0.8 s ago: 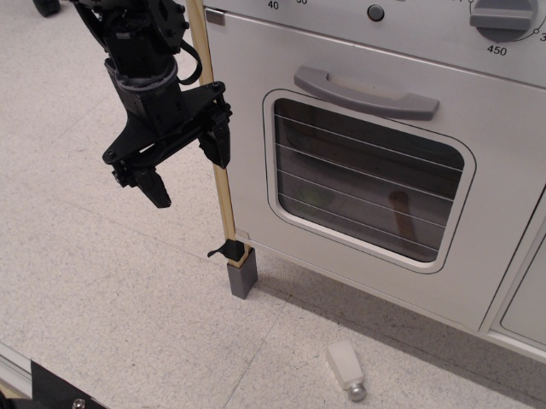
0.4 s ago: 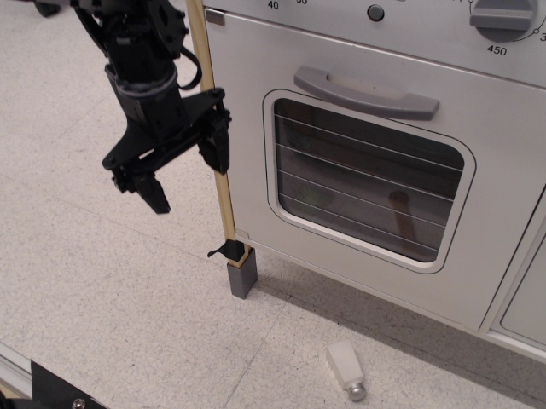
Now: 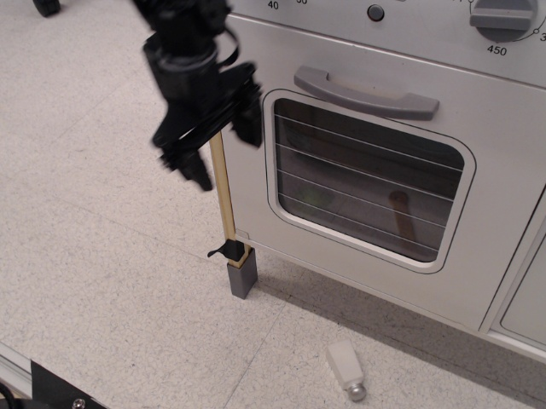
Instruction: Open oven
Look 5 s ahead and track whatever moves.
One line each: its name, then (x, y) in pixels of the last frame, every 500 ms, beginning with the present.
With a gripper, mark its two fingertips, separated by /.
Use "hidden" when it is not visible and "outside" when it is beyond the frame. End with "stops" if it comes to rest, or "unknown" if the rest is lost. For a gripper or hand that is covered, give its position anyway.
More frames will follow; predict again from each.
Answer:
white oven door with window and gray handle: (366, 174) (366, 174) (366, 174) (364, 177) (361, 183) (355, 191) (340, 206) (324, 221) (328, 220) stops
black two-finger gripper: (207, 189)/(257, 147) (261, 168)/(304, 122) (315, 147)/(351, 98) (333, 147)/(366, 95) (327, 159)/(361, 105) (315, 171)/(351, 115) (281, 180)/(324, 126) (247, 188)/(297, 137) (261, 137)/(305, 80) (289, 138)/(331, 79) (317, 184)/(362, 126)

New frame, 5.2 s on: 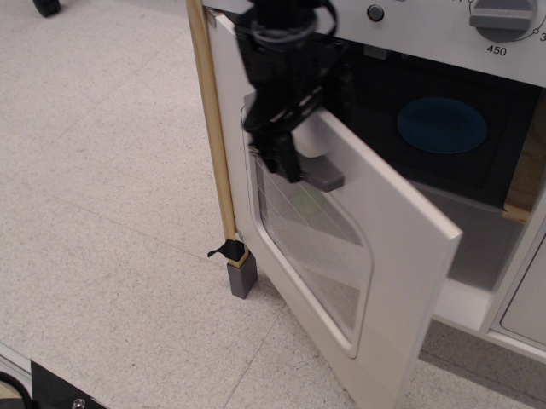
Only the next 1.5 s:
white oven door with window and gray handle: (318, 225) (226, 245) (151, 242) (136, 234)
black two-finger gripper: (294, 181)/(343, 128) (176, 182)/(246, 151) (88, 168)/(166, 158) (76, 158)/(155, 154)

